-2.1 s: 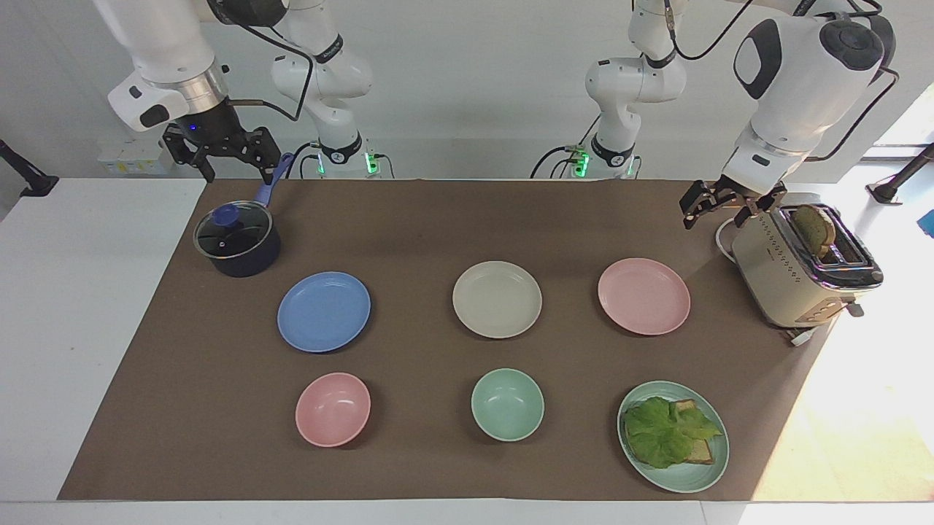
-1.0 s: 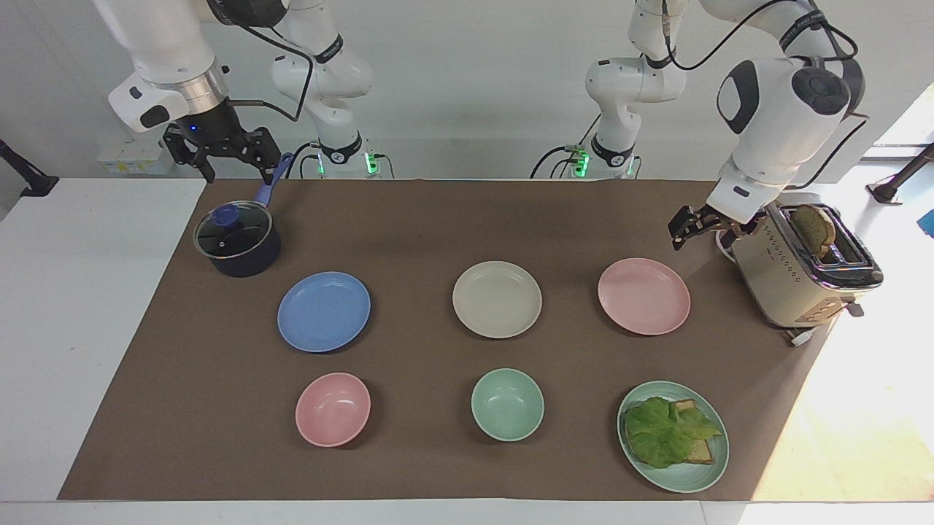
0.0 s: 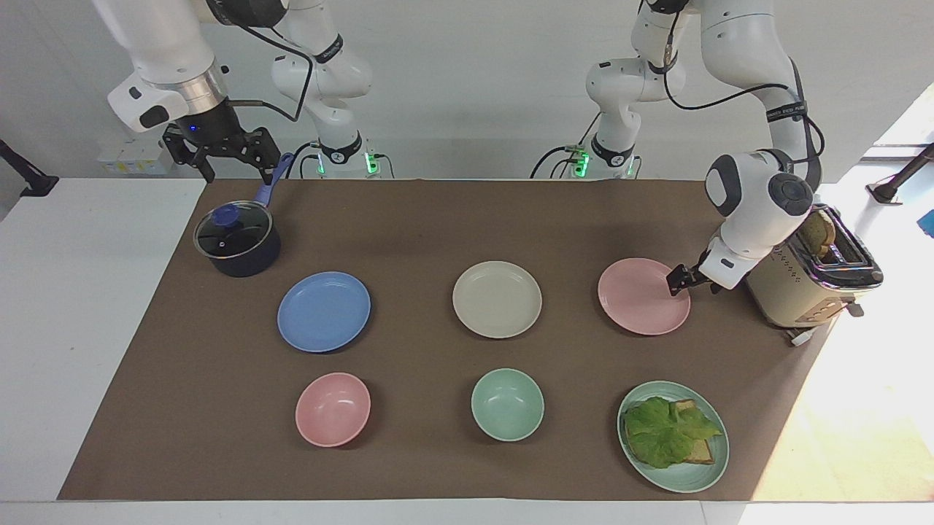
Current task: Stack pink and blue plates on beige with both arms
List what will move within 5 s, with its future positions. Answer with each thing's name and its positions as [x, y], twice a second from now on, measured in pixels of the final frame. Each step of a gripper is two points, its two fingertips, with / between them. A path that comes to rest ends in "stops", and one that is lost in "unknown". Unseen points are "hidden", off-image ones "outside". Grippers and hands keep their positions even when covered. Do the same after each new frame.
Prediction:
pink plate: [644, 296] [643, 296] [641, 292] [625, 280] [572, 276] [506, 286] [498, 296] stops
robot's left gripper: [675, 292]/[713, 289] [667, 287]/[701, 285] [678, 285]/[681, 285] [683, 268]/[685, 267] [613, 265]/[615, 265] [549, 278]/[551, 277] [553, 282]/[576, 279] [658, 266]/[700, 261] [724, 221]/[769, 217] stops
robot's right gripper: [213, 178]/[267, 181] [213, 178]/[267, 181] [213, 178]/[267, 181] [213, 178]/[267, 181] [213, 178]/[267, 180] [213, 178]/[267, 181] [213, 178]/[267, 181] [209, 178]/[263, 181] [209, 202]/[262, 205] [224, 261]/[272, 263] [239, 297]/[282, 298]

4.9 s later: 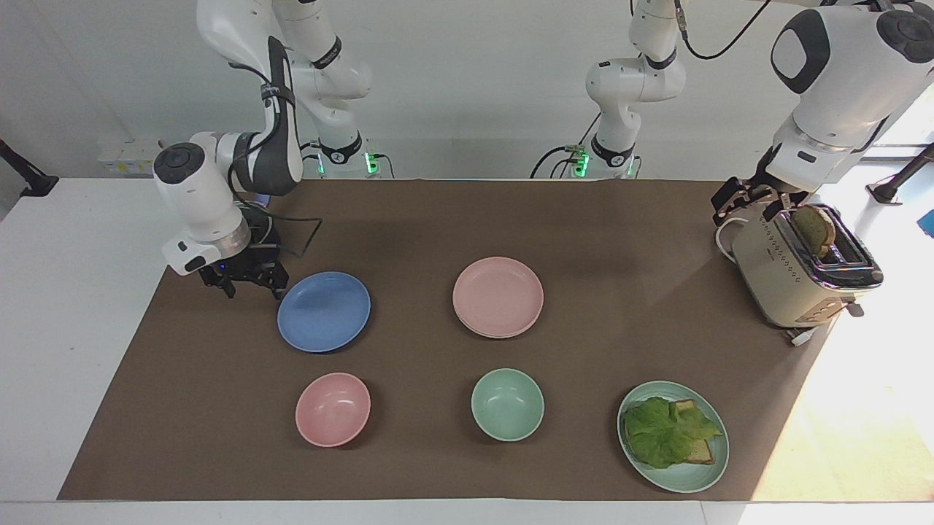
blue plate: [324, 311] [324, 311] [330, 311] [337, 311] [393, 296] [468, 281] [498, 278] [500, 285] [498, 291] stops
robot's right gripper: [234, 296]/[278, 297] [262, 313]/[298, 311] [284, 315]/[294, 315] [291, 314]/[292, 313] [347, 296]/[349, 295] [430, 281]/[431, 281] [452, 278]/[454, 278] [454, 285]/[455, 285] [452, 290]/[453, 290] [444, 290]/[462, 289] [376, 292]/[417, 291]

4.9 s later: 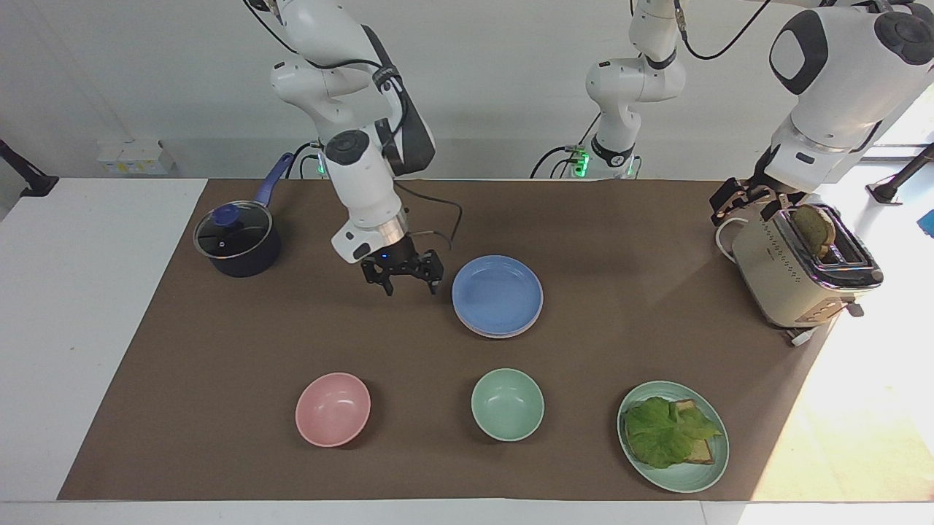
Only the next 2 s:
robot's right gripper: [389, 293]/[430, 292] [282, 267]/[327, 272] [189, 217]/[241, 221] [177, 191]/[232, 194] [198, 195]/[251, 199]

